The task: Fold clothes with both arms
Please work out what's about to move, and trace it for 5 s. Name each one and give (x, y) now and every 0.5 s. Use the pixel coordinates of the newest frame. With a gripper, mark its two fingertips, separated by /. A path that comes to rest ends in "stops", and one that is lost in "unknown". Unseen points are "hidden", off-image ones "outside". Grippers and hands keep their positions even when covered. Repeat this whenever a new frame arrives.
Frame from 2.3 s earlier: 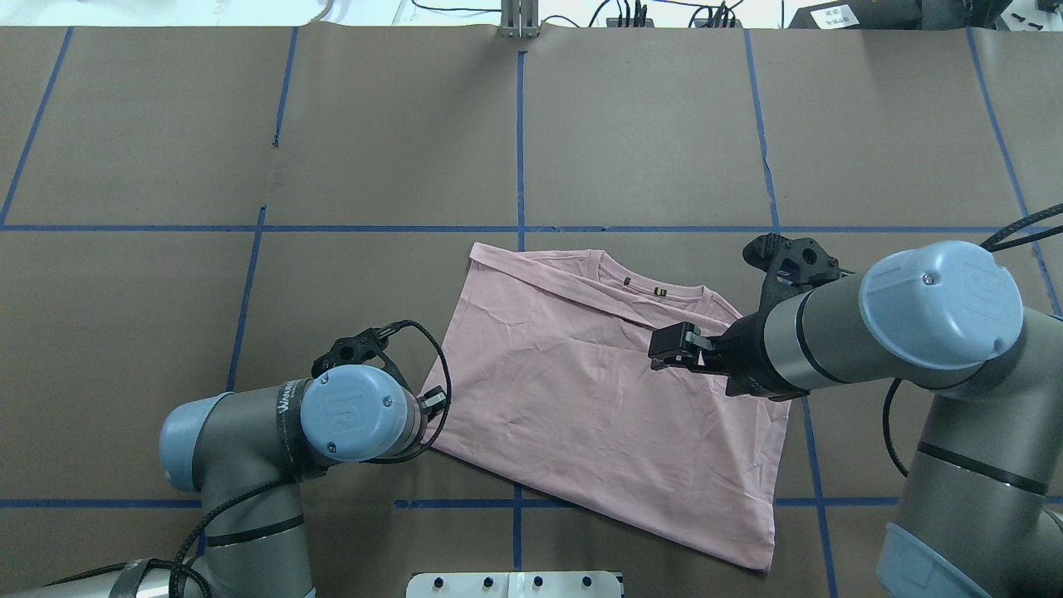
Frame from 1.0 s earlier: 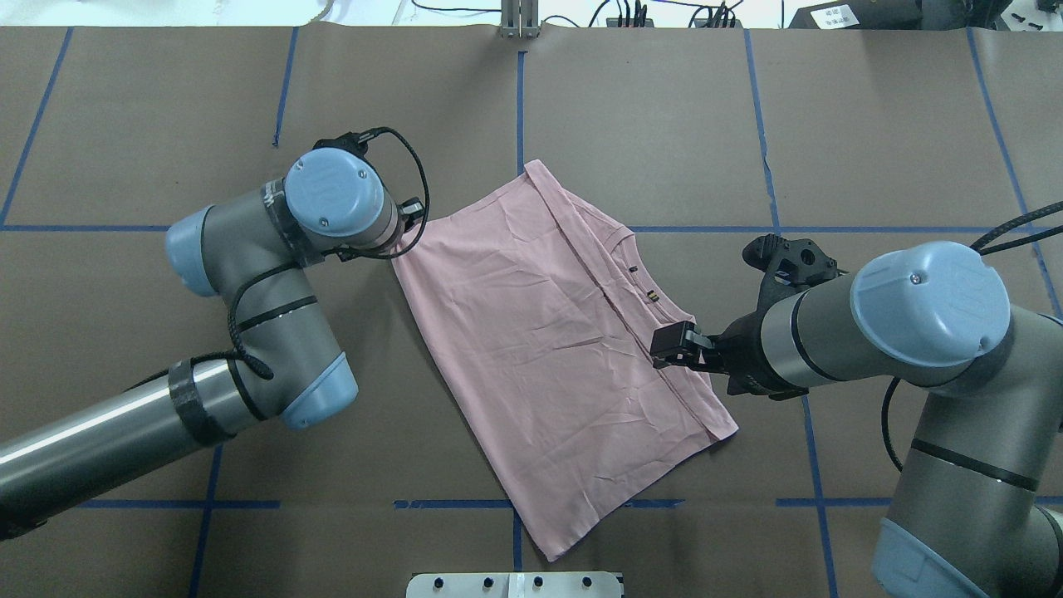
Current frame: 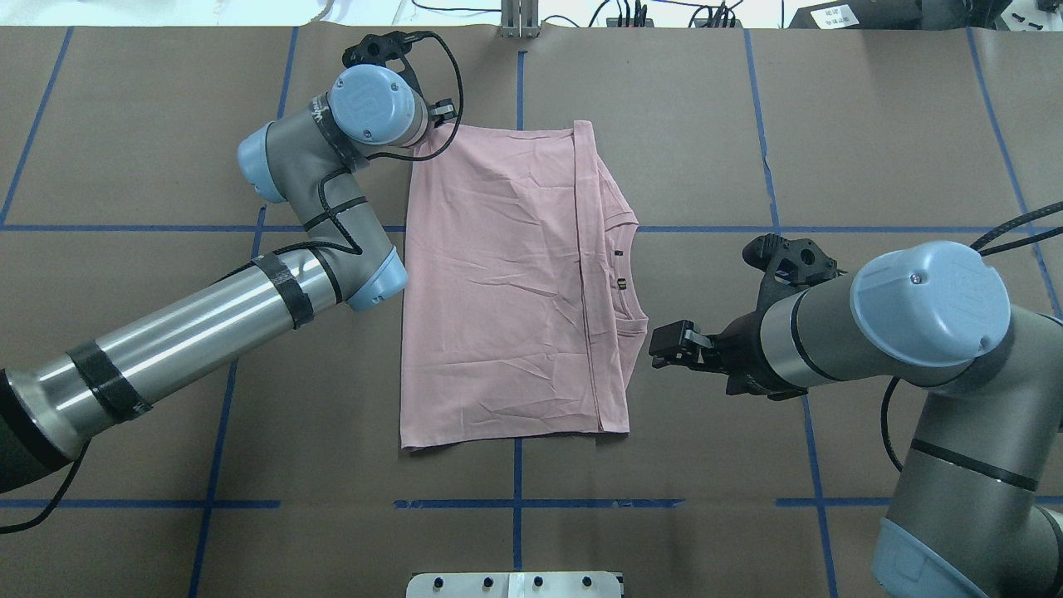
robot's left gripper: (422, 127)/(423, 126) (413, 120)/(444, 111) (403, 179)/(457, 153) (386, 345)/(441, 307) (385, 443)/(437, 400) (385, 455)/(434, 414) (386, 458)/(432, 420) (402, 446)/(420, 431) (413, 436)/(414, 435) stops
robot's right gripper: (658, 360)/(725, 384) (659, 355)/(726, 378) (660, 349)/(727, 373) (661, 347)/(728, 371) (661, 346)/(728, 369) (658, 344)/(725, 368) (658, 344)/(725, 367) (659, 343)/(725, 367) (659, 344)/(725, 367) (639, 358)/(701, 391) (597, 360)/(652, 396)

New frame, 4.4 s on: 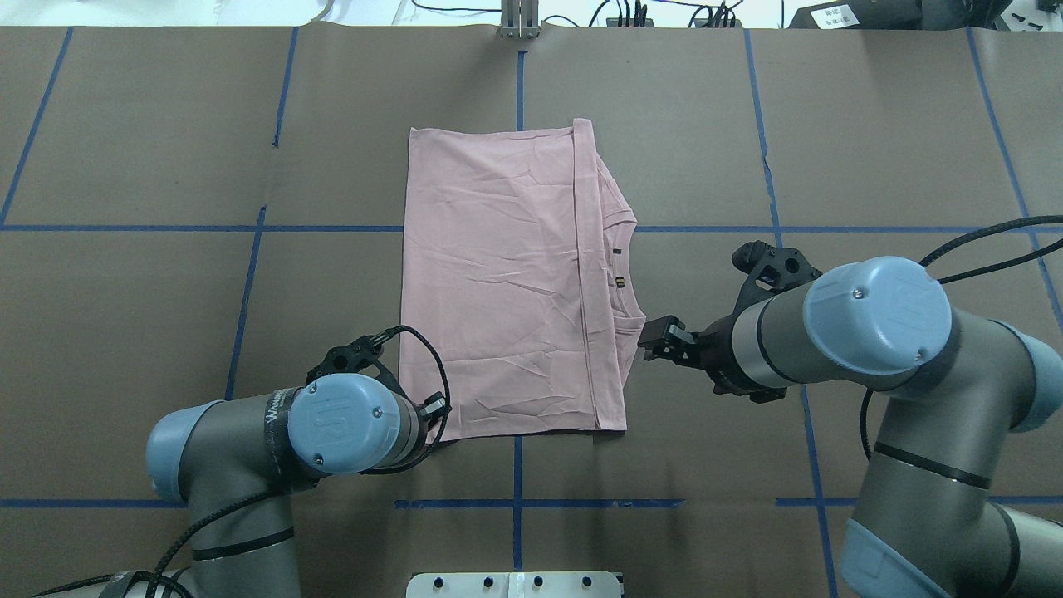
pink shirt: (515, 282) (515, 282) (515, 282) (515, 282) (515, 283) (519, 285) (521, 289) (518, 307) (514, 336) (513, 336) (515, 311)
robot's left gripper: (415, 433)/(416, 432) (416, 432)/(417, 431) (417, 429)/(419, 428) (417, 429)/(419, 428) (417, 428)/(418, 427) (416, 426)/(417, 425) (417, 425)/(418, 424) (417, 450)/(418, 449) (396, 491)/(397, 490) (399, 456)/(401, 455) (412, 363)/(413, 361)
robot's right gripper: (648, 354)/(711, 385) (602, 360)/(657, 396) (590, 370)/(643, 404) (592, 377)/(643, 409) (597, 384)/(630, 404) (606, 391)/(614, 396) (603, 390)/(606, 392) (599, 395)/(602, 397) (605, 435)/(608, 437) (597, 418)/(601, 420) (589, 356)/(591, 358)

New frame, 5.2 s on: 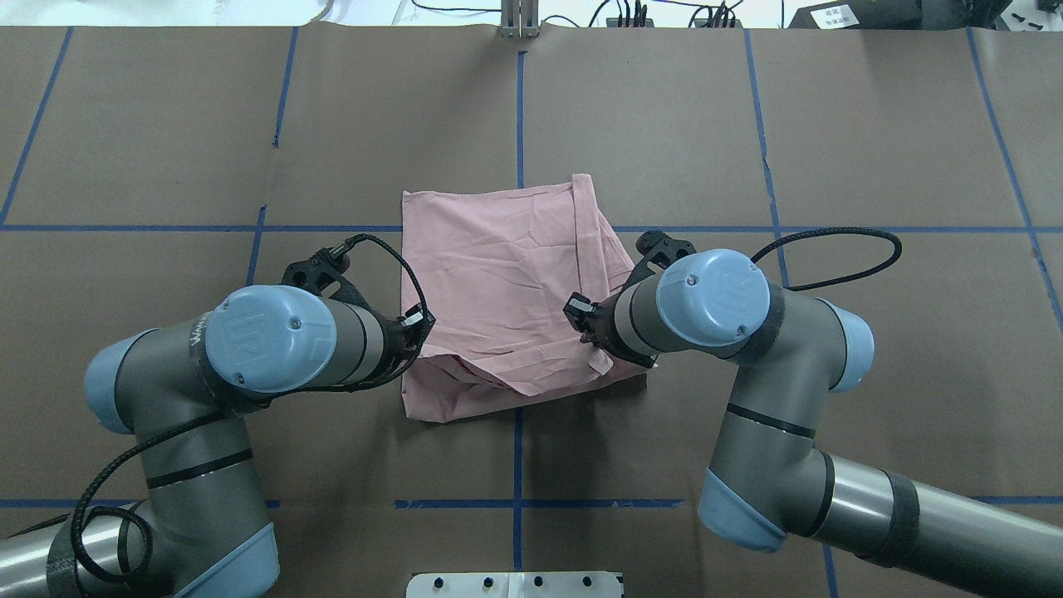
pink shirt: (517, 299) (515, 276) (516, 248) (522, 229) stops
robot's left gripper: (412, 348)/(413, 347) (414, 269)/(415, 268) (375, 165)/(396, 146) (348, 157)/(390, 120) (272, 118)/(322, 88) (63, 92)/(128, 85) outside outside outside outside outside
robot's right gripper: (586, 337)/(589, 339) (567, 247)/(570, 249) (579, 149)/(590, 159) (617, 79)/(654, 115) (747, 10)/(799, 40) (1002, 53)/outside outside outside outside outside outside

